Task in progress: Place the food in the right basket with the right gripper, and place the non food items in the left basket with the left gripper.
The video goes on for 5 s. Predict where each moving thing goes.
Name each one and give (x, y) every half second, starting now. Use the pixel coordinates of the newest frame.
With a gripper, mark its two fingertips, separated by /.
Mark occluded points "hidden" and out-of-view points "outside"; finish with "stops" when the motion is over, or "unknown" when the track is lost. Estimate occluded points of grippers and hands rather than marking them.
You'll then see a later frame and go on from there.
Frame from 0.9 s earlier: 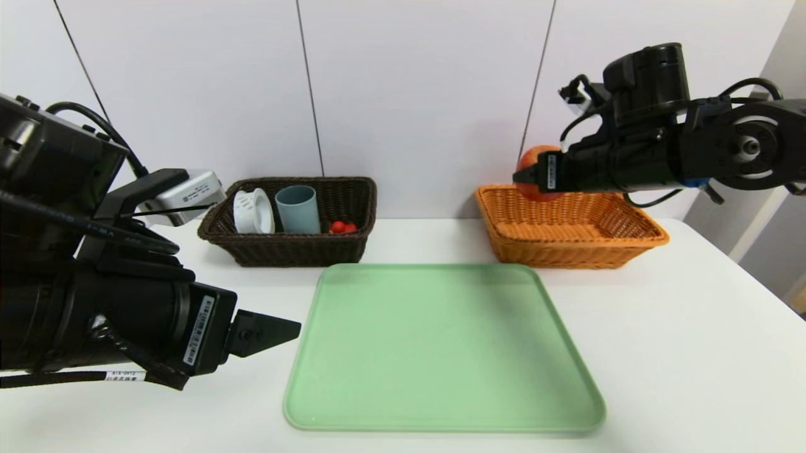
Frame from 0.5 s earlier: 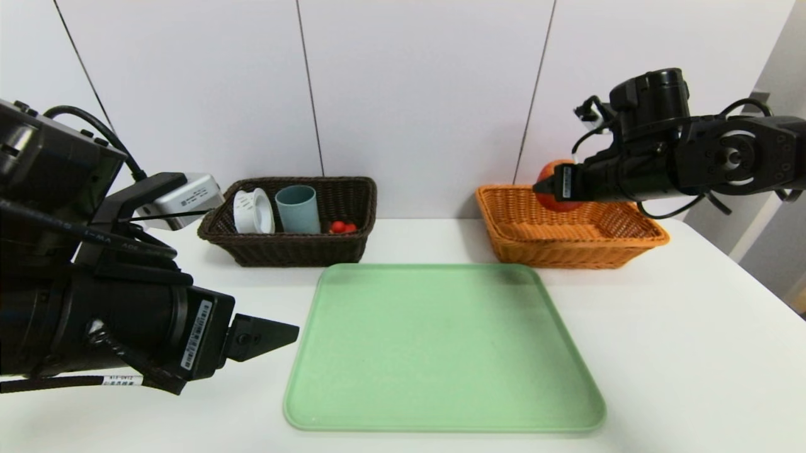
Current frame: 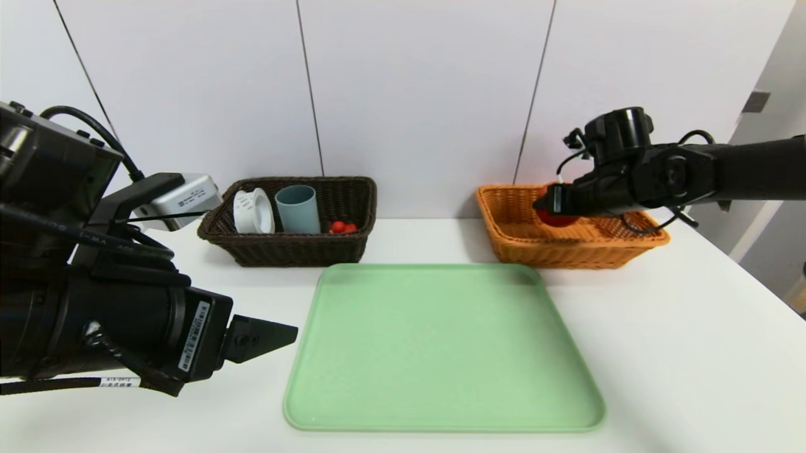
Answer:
red apple: (558, 205) (549, 217) stops
robot's left gripper: (221, 309)/(292, 330) (228, 299)/(298, 319) (228, 298)/(298, 318) (222, 299)/(293, 317) (171, 283)/(245, 295) (61, 296)/(143, 298) outside/(45, 360) outside/(0, 437) outside outside outside
robot's right gripper: (543, 207)/(578, 207) (536, 209)/(574, 210) (535, 207)/(579, 208) (561, 175)/(616, 177) (638, 174)/(713, 176) (756, 185)/outside outside outside outside outside outside

